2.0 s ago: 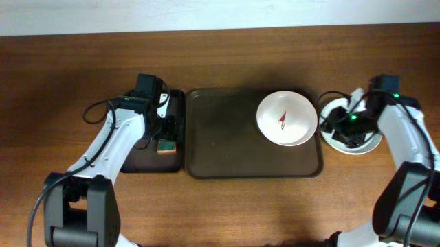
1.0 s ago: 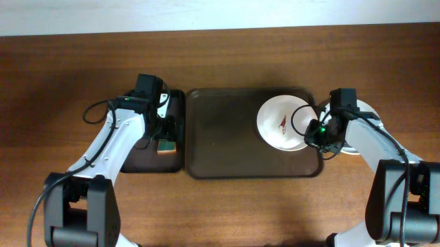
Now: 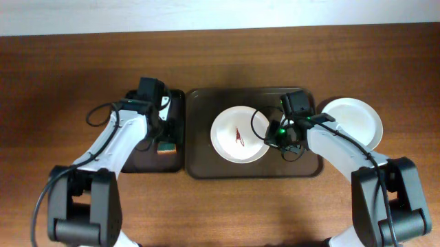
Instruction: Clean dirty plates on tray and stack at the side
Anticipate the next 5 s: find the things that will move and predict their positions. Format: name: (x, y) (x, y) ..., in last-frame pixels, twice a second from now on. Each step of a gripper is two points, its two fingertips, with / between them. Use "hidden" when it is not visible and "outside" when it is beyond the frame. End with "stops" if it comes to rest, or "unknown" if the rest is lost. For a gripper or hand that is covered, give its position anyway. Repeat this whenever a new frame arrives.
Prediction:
green and orange sponge: (167, 139) (166, 140) (167, 140) (165, 135) (163, 129) (159, 117) (152, 97) (149, 92) (151, 97) (158, 118) (177, 129)
robot's left gripper: (153, 138)/(179, 139) (168, 146)/(168, 146) (154, 140)/(183, 141) (170, 141)/(171, 141) (169, 135)/(169, 135) (162, 112)/(162, 112) (153, 98)/(153, 98) (150, 94)/(150, 94) (150, 94)/(150, 94) (160, 119)/(160, 119) (170, 133)/(170, 133)

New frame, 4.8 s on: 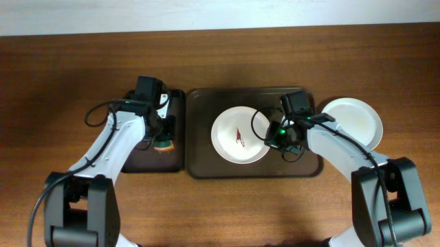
green and orange sponge: (164, 137) (197, 117) (241, 121) (247, 136) (242, 137) (246, 138) (245, 138) (237, 135) (230, 132) (186, 126) (166, 136)
robot's left gripper: (167, 134)/(167, 134) (200, 116)/(200, 116) (245, 121)/(245, 121) (251, 138)/(251, 138) (244, 134)/(245, 134) (251, 138)/(251, 138) (250, 139)/(250, 139) (250, 141)/(250, 141) (232, 132)/(232, 132) (185, 121)/(185, 121) (165, 134)/(165, 134)

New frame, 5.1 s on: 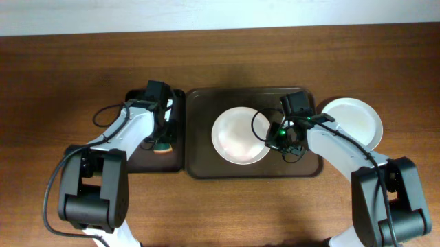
white plate with red stain: (241, 136) (241, 136) (241, 136) (241, 136) (241, 136) (241, 136) (241, 136) (241, 136) (241, 136) (250, 124) (260, 112)
robot's left gripper: (164, 137)/(167, 138) (157, 131)/(175, 132) (166, 131)/(166, 131) (159, 144)/(174, 145) (152, 136)/(174, 138) (152, 127)/(177, 129) (169, 130)/(169, 130) (149, 143)/(180, 146) stops
robot's right gripper: (271, 144)/(271, 144) (271, 144)/(271, 144) (271, 144)/(271, 144) (271, 144)/(271, 144) (271, 145)/(271, 145) (271, 145)/(271, 145) (270, 145)/(272, 145) (270, 143)/(274, 145) (270, 141)/(270, 141) (281, 122)/(281, 122) (295, 112)/(296, 112)

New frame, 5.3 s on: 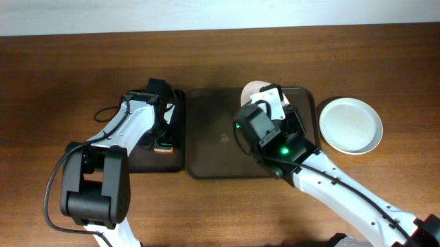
white plate with red stain: (265, 105) (277, 95) (338, 107) (345, 117) (351, 124) stops
robot's left gripper: (151, 143)/(181, 146) (151, 143)/(181, 146) (151, 143)/(182, 146) (151, 143)/(182, 146) (145, 133)/(176, 132) (134, 135)/(169, 133) (110, 149)/(152, 149) stops
robot's right gripper: (290, 107)/(290, 107) (300, 101)/(301, 101) (373, 119)/(373, 119) (362, 123)/(375, 133) (288, 130)/(317, 133) (301, 130)/(335, 129) (311, 150)/(350, 145) (308, 148)/(345, 145) (322, 159)/(366, 149) (313, 153)/(355, 141) (306, 147)/(346, 137)

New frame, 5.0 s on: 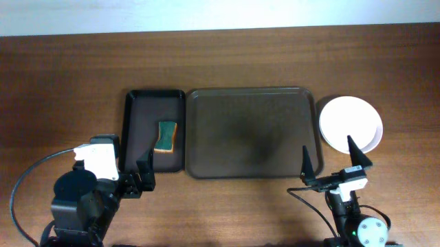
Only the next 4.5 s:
robot's right gripper: (306, 147)/(346, 137) (299, 155)/(335, 146) stops

